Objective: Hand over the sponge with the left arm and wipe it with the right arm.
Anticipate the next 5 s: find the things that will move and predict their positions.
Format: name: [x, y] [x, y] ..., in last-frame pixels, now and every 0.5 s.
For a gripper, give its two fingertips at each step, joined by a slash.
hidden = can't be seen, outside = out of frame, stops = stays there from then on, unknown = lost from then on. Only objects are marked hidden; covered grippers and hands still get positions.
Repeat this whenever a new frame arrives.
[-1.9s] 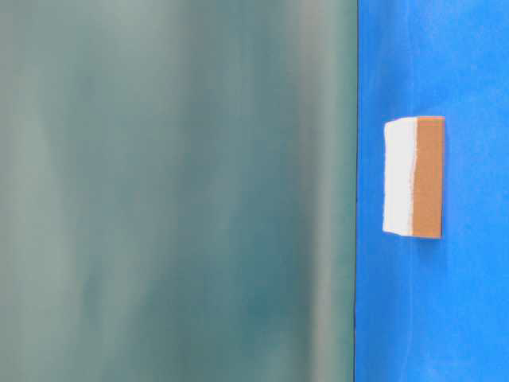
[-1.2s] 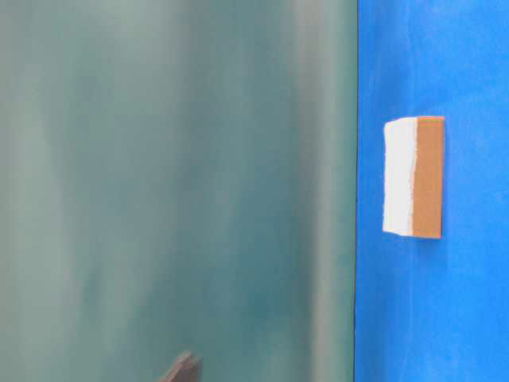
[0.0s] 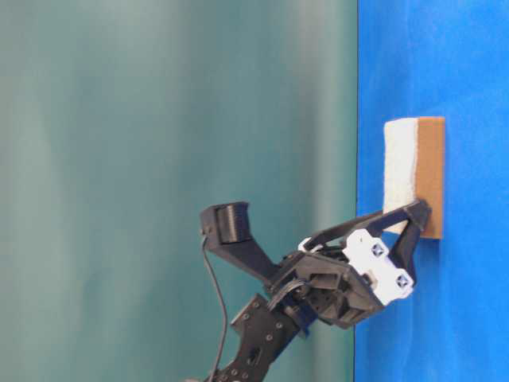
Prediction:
orange and white sponge: [414, 177] [411, 183] [395, 188] [369, 191] [343, 194] [338, 195] [358, 204] [357, 202] [354, 196] [342, 160] [444, 153]
left gripper: [427, 205]/[395, 208] [418, 212]/[400, 213] [399, 220]/[387, 219] [373, 228]/[361, 227] [348, 236]/[336, 234] [343, 238]/[331, 236] [347, 240]/[334, 239] [345, 236]/[330, 234] [339, 245]/[312, 242] [289, 317]/[267, 294] [270, 349]/[253, 320]
right gripper: outside outside outside outside [189, 50]/[180, 55] [275, 119]/[258, 125] [372, 173]/[340, 172] [366, 170]/[347, 169] [361, 163]/[348, 162] [347, 127]/[335, 127] [445, 122]/[433, 122]

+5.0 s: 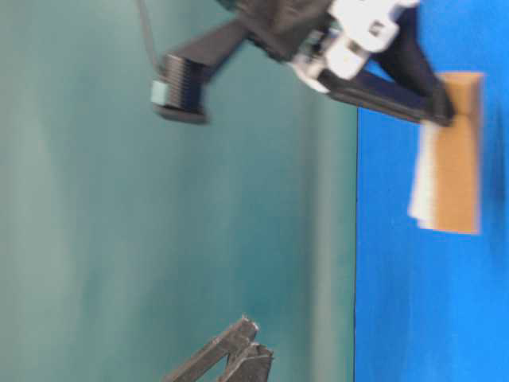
orange and white sponge: [449, 153] [481, 162] [471, 168] [462, 174] [449, 172] [436, 168] [424, 163] [489, 201] [487, 195] [461, 174] [453, 165]
left gripper: [270, 351]/[252, 321] [273, 352]/[254, 322] [276, 353]/[257, 323] [279, 355]/[259, 324] stops
right gripper: [450, 122]/[438, 122] [484, 135]/[472, 134] [478, 139]/[466, 138] [471, 143]/[459, 142] [460, 142]/[448, 141] [447, 139]/[435, 138] [434, 137]/[423, 136] outside outside [449, 140]/[438, 139] [460, 140]/[442, 139]

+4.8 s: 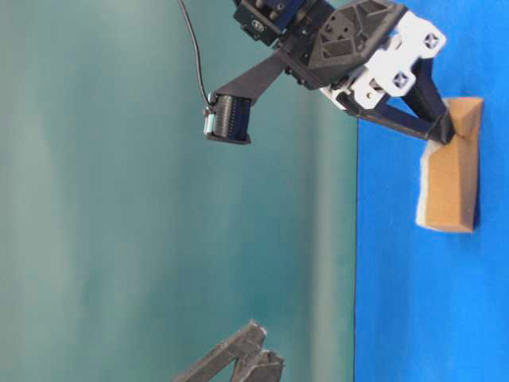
orange and white sponge: [451, 165] [457, 167] [462, 168] stops
left gripper: [281, 356]/[259, 324] [281, 356]/[259, 324] [281, 356]/[259, 324] [282, 356]/[260, 324] [259, 357]/[241, 335] [224, 358]/[213, 350] outside outside outside outside outside
right gripper: [450, 140]/[440, 139] [477, 141]/[447, 139] [455, 137]/[417, 137] [369, 124]/[340, 127] [297, 98]/[277, 105] [259, 76]/[244, 86] outside outside outside outside outside

